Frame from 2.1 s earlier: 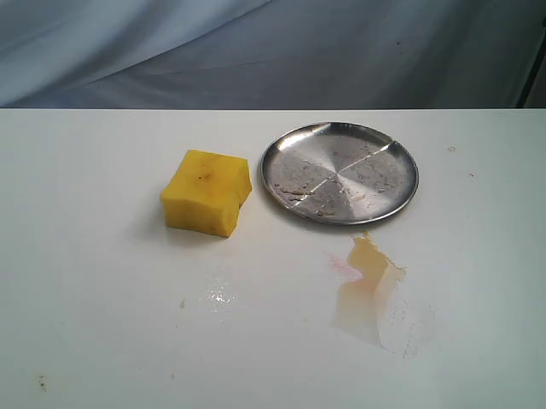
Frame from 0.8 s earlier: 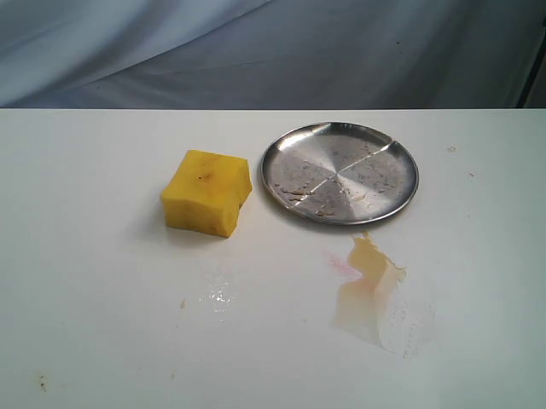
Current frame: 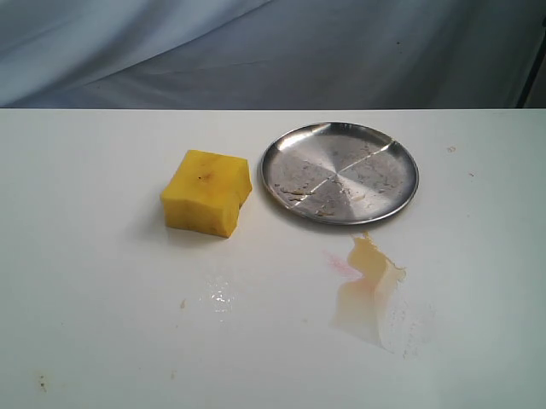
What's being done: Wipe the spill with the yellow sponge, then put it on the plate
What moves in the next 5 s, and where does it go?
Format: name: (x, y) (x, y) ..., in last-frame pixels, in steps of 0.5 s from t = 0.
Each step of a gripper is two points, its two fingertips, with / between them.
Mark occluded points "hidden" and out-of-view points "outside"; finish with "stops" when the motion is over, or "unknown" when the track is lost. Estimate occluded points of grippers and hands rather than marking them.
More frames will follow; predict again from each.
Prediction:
robot's left gripper: outside outside outside outside outside (153, 151)/(153, 151) (176, 172)/(205, 178) (168, 151)/(206, 155) (170, 173)/(207, 176) (175, 181)/(213, 182) (191, 187)/(203, 187)

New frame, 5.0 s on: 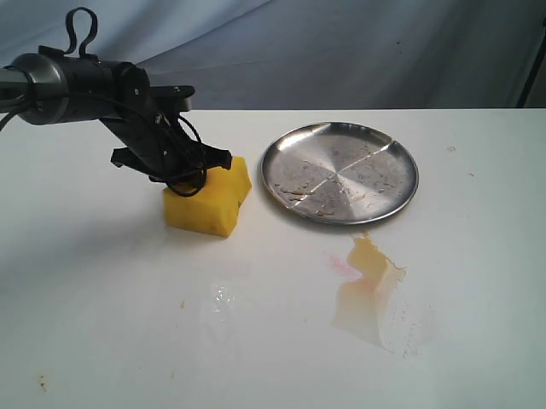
yellow sponge: (207, 193) (210, 213) (277, 253) (324, 270) (347, 262) (367, 263) (382, 285) (387, 309) (373, 311) (338, 292) (330, 263)
robot's left gripper: (191, 187)/(203, 187) (203, 202)/(207, 203) (269, 238)/(272, 239) (317, 257)/(321, 259) (339, 250)/(343, 251) (360, 248)/(363, 249) (376, 272)/(379, 274) (381, 303)/(384, 306) (370, 305)/(373, 307) (330, 285)/(333, 287) (315, 244)/(318, 246)

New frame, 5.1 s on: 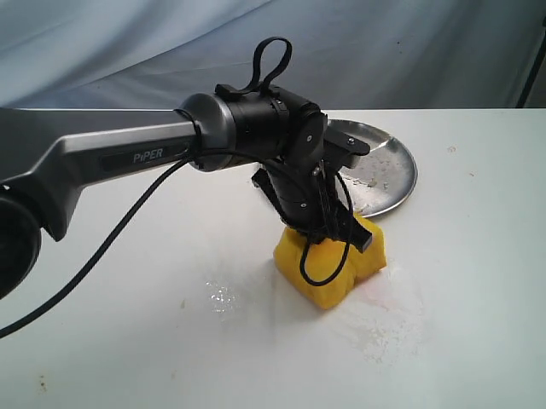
yellow sponge: (329, 257) (363, 256) (418, 320) (373, 333) (289, 308) (249, 288) (255, 274) (304, 247) (361, 254) (378, 289) (351, 283)
round steel plate: (339, 170) (341, 167) (341, 167) (341, 167) (341, 167) (341, 167) (341, 167) (343, 166) (347, 162) stops
robot's left gripper: (321, 243)/(323, 244) (357, 245)/(359, 247) (412, 313)/(414, 315) (367, 331)/(368, 333) (254, 294)/(255, 296) (215, 284)/(217, 285) (241, 267)/(242, 268) (299, 240)/(301, 241) (354, 238)/(356, 240) (383, 290)/(385, 292) (305, 289)/(306, 291)

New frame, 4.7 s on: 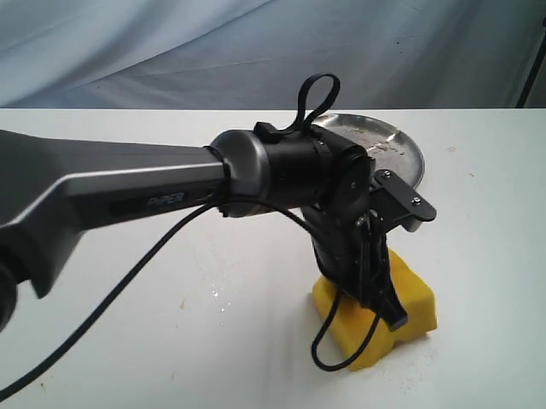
yellow sponge: (375, 308) (334, 266) (305, 220) (342, 135) (341, 128) (335, 159) (334, 165) stops
robot's left gripper: (363, 303)/(365, 305) (278, 264)/(279, 265) (297, 212)/(299, 213) (329, 127)/(331, 128) (334, 122)/(335, 122) (315, 139)/(348, 151) (291, 89)/(309, 100) (240, 112)/(258, 122) (80, 125)/(99, 131) outside outside

